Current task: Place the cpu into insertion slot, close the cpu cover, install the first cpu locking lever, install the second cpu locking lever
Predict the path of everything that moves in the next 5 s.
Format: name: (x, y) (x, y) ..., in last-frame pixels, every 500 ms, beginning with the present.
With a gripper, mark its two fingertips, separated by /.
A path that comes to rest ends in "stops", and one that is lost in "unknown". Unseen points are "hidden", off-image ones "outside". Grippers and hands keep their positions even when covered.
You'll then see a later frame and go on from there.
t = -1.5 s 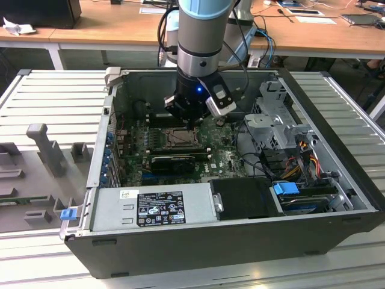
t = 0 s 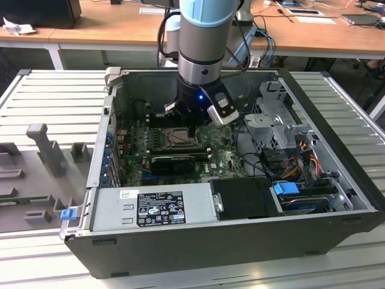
metal cpu locking lever: (179, 138) (179, 138) (179, 138) (179, 138) (176, 138) (172, 138) (168, 138) stops
gripper: (191, 136)/(191, 136) (192, 139)/(191, 139) (192, 140)/(191, 140) (191, 141)/(191, 141) (183, 141)/(183, 141) (180, 140)/(179, 140) (170, 141)/(170, 141) stops

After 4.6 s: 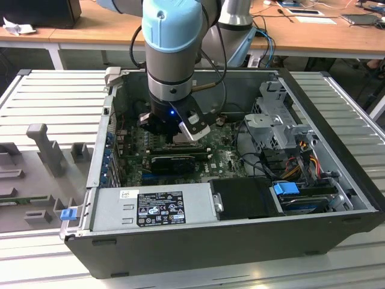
gripper: (169, 141)/(169, 141) (169, 142)/(169, 142) (169, 144)/(169, 144) (169, 145)/(169, 145) (166, 145)/(166, 145) (166, 147)/(166, 147) (166, 148)/(166, 148) (166, 147)/(166, 147) (166, 148)/(166, 148) (165, 148)/(165, 148) (165, 144)/(165, 144)

